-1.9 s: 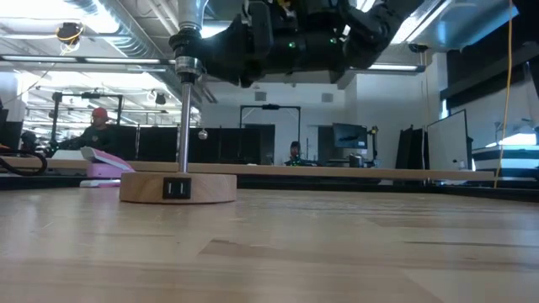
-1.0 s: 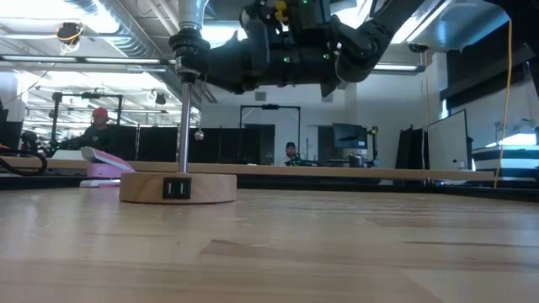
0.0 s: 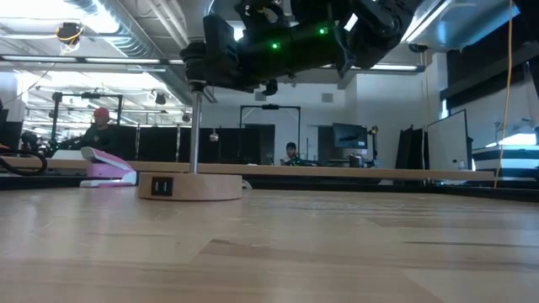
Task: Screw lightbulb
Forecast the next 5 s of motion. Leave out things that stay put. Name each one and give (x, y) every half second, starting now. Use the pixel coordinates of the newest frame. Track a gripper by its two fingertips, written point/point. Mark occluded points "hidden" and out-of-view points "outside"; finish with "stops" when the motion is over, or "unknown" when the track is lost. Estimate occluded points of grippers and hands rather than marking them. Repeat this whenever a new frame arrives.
robot's right gripper: (195, 79)/(206, 83) (194, 80)/(205, 84) (189, 77)/(212, 84) (201, 20)/(220, 34) (182, 23)/(197, 32) (190, 16)/(201, 22) outside outside outside outside outside

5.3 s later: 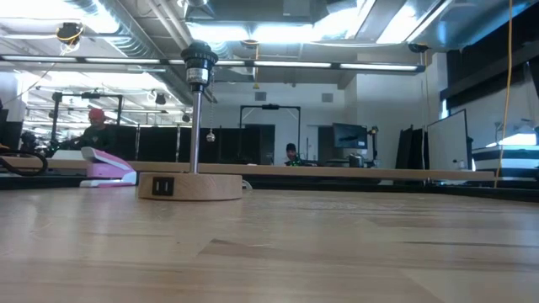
robot's left gripper: outside outside outside outside outside outside outside outside outside outside (210, 31)/(220, 25)
robot's right gripper: outside outside outside outside/(270, 11) (264, 38)/(272, 53) (229, 75)/(238, 88) (195, 88)/(204, 97) (188, 69)/(192, 80) (188, 78)/(193, 83) (188, 83)/(195, 86) (195, 89)/(205, 93)

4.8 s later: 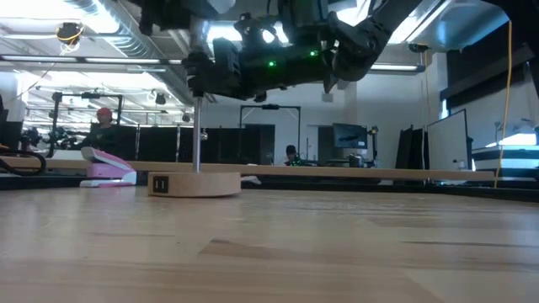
white lightbulb: (210, 10) (210, 16) (210, 21) (214, 23) (220, 23) (221, 19) (220, 18) (219, 18) (218, 17) (211, 18) (204, 19)
robot's left gripper: (211, 26)/(219, 18) (214, 40)/(225, 35) (207, 53)/(220, 48) (208, 60)/(218, 57) (207, 61)/(224, 56) (207, 61)/(224, 57) (208, 58)/(224, 56) (212, 46)/(225, 51) (215, 38)/(225, 43) (209, 24)/(218, 21) (207, 44)/(216, 39)

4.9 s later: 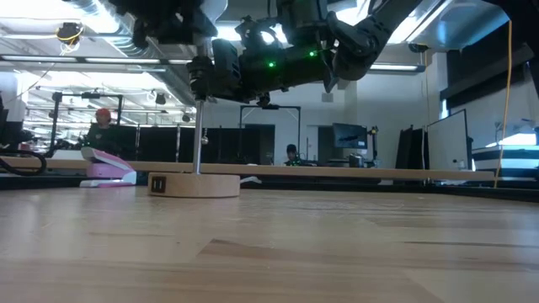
lamp with round wooden base: (195, 128) (195, 128) (195, 128) (179, 123) (181, 100) (180, 82) (168, 81) (155, 83) (138, 101) (136, 107) (138, 110)
white lightbulb: (205, 19) (204, 21) (206, 21) (207, 13) hidden hidden hidden hidden hidden hidden (189, 2)
robot's left gripper: (208, 40)/(217, 35) (206, 53)/(215, 47) (209, 54)/(217, 49) (208, 42)/(215, 35) (212, 17)/(215, 7) outside outside outside (217, 4)/outside (208, 32)/(199, 14) (211, 42)/(206, 25)
robot's right gripper: (195, 90)/(205, 94) (195, 90)/(204, 94) (192, 87)/(201, 92) (186, 75)/(192, 81) (181, 39)/(181, 50) outside/(187, 0) outside (189, 5)/(187, 11) (189, 19)/(186, 28) (189, 38)/(187, 53) (188, 38)/(187, 58)

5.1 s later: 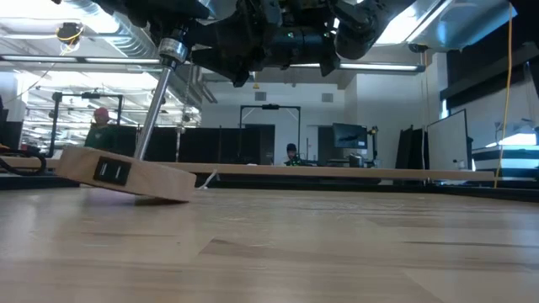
lamp with round wooden base: (139, 110) (135, 110) (132, 112) stops
white lightbulb: (189, 2) (175, 1) (164, 2) (148, 3) (139, 2) (141, 2) stops
robot's left gripper: (211, 44)/(207, 27) (191, 34)/(181, 16) (173, 41)/(162, 24) (153, 37)/(140, 19) (137, 48)/(125, 28) (124, 31)/(111, 9) (81, 13)/outside (75, 40)/(74, 40) (108, 66)/(100, 49) (83, 66)/(60, 29) (119, 2)/outside
robot's right gripper: (188, 38)/(187, 58) (188, 39)/(187, 59) (188, 39)/(187, 59) (188, 39)/(187, 59) (188, 38)/(187, 58) (187, 41)/(187, 61) (188, 44)/(188, 64) (188, 47)/(189, 67) (188, 48)/(189, 68) (188, 54)/(190, 72) (187, 56)/(190, 74)

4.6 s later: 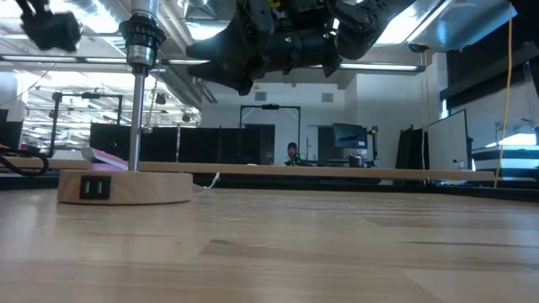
lamp with round wooden base: (130, 114) (128, 114) (127, 114) (126, 114) (126, 114) (126, 114) (126, 114) (126, 114) (127, 114) (128, 114) (137, 99)
robot's left gripper: (74, 50)/(48, 10) outside outside outside outside outside outside (138, 5)/outside (156, 20)/(163, 3) (161, 17)/(165, 9) (161, 2)/outside
robot's right gripper: (188, 55)/(190, 73) (180, 58)/(182, 74) (148, 54)/(154, 70) (132, 46)/(141, 61) (133, 48)/(143, 63) (128, 40)/(140, 55) (118, 48)/(130, 60) (123, 57)/(133, 65) (124, 58)/(134, 66) (124, 57)/(134, 66) (122, 26)/(127, 39)

